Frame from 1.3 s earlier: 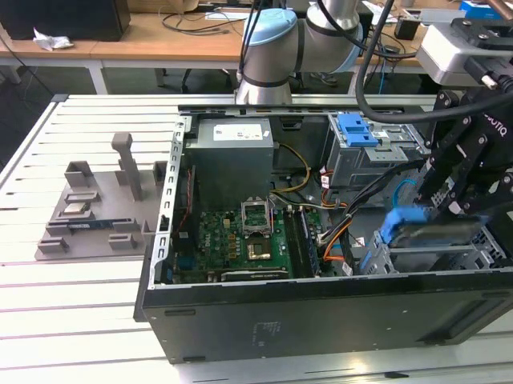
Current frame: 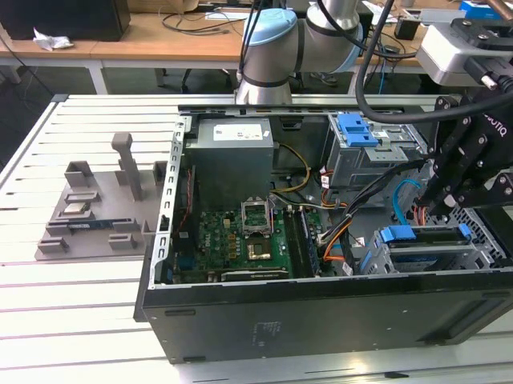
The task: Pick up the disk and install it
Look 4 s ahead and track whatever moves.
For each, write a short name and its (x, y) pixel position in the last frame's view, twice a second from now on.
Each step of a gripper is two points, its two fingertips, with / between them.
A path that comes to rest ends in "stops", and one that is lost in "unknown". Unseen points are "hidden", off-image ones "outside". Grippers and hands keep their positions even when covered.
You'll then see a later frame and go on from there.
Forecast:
gripper: (432, 198)/(440, 213) (436, 205)/(436, 206) (436, 205)/(436, 206) (444, 205)/(444, 206) (457, 210)/(457, 210) (457, 217)/(457, 217) (452, 223)/(452, 223) (447, 229)/(447, 229) (442, 235)/(442, 235)

